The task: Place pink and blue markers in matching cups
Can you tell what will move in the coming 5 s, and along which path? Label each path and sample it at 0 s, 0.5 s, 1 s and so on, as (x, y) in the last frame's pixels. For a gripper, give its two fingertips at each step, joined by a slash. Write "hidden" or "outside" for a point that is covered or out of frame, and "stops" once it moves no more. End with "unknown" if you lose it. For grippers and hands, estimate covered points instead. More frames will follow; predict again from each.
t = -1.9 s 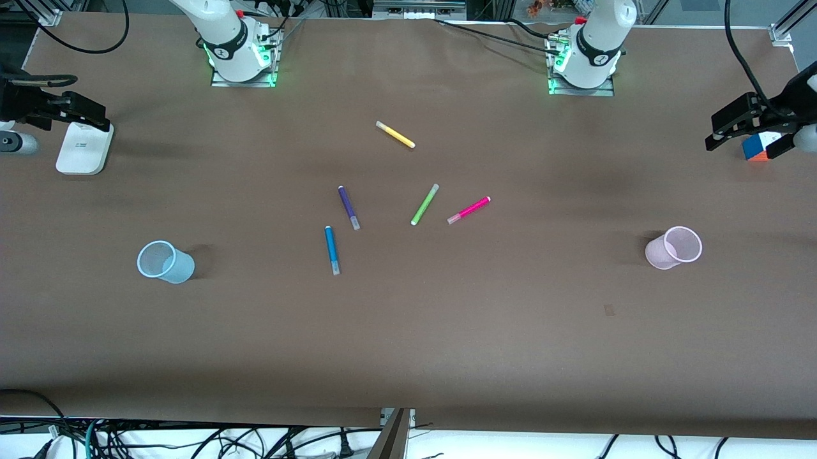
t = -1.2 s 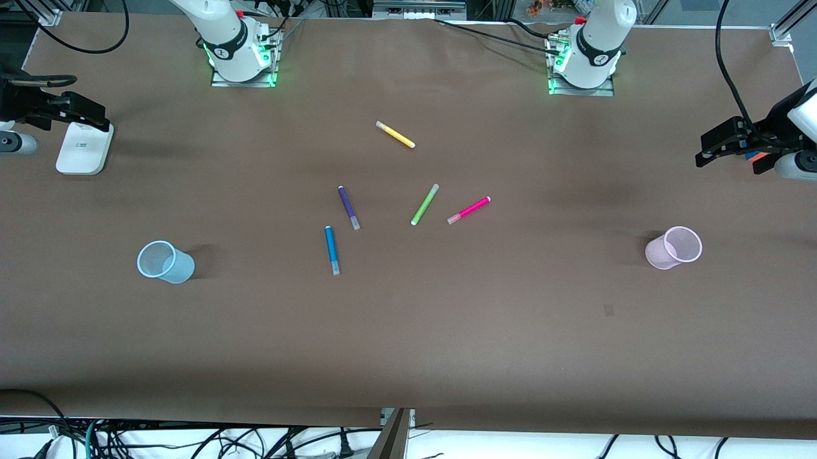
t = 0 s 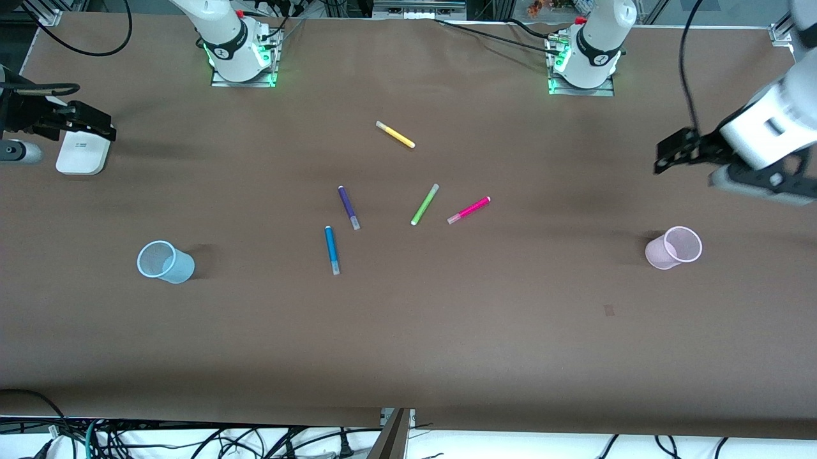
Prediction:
robot's left gripper: (654, 172)/(704, 182) (581, 217)/(623, 231) (495, 210)/(531, 224) (472, 203)/(505, 217) (467, 206)/(496, 220) (467, 202)/(494, 215) (476, 206)/(483, 209) (523, 212)/(529, 215) (602, 211)/(609, 216) (698, 221)/(704, 227) (725, 226)/(730, 233)
robot's right gripper: (59, 136)/(111, 136) (76, 158)/(126, 157) (133, 199)/(179, 195) (218, 239)/(258, 229) (261, 258)/(298, 247) (291, 270)/(325, 259) (308, 264)/(341, 253) (318, 260)/(341, 253) (326, 259)/(332, 257) (278, 275)/(284, 271) (224, 273)/(229, 268)

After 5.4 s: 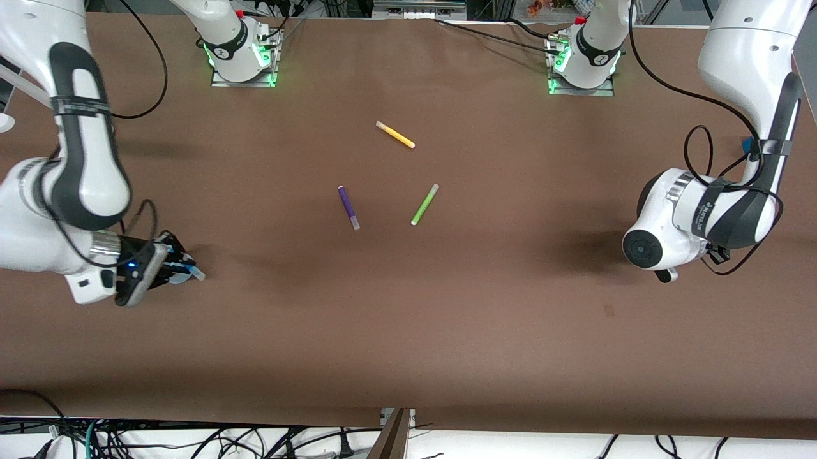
blue marker: (186, 269) (166, 260) stops
robot's left gripper: (720, 227)/(724, 234) (711, 221)/(721, 234) (695, 218)/(728, 248) (658, 222)/(705, 242) (646, 209)/(698, 221) (643, 171)/(697, 180) (668, 166)/(719, 176) (670, 166)/(720, 176) (673, 166)/(723, 177) stops
robot's right gripper: (188, 270)/(192, 264) (172, 263)/(174, 256) (163, 259)/(164, 252) (168, 262)/(169, 256) (169, 267)/(172, 258) (145, 283)/(154, 245) (129, 269)/(145, 234) (116, 227)/(154, 209) (102, 171)/(147, 168) (60, 136)/(113, 135) (52, 122)/(105, 122)

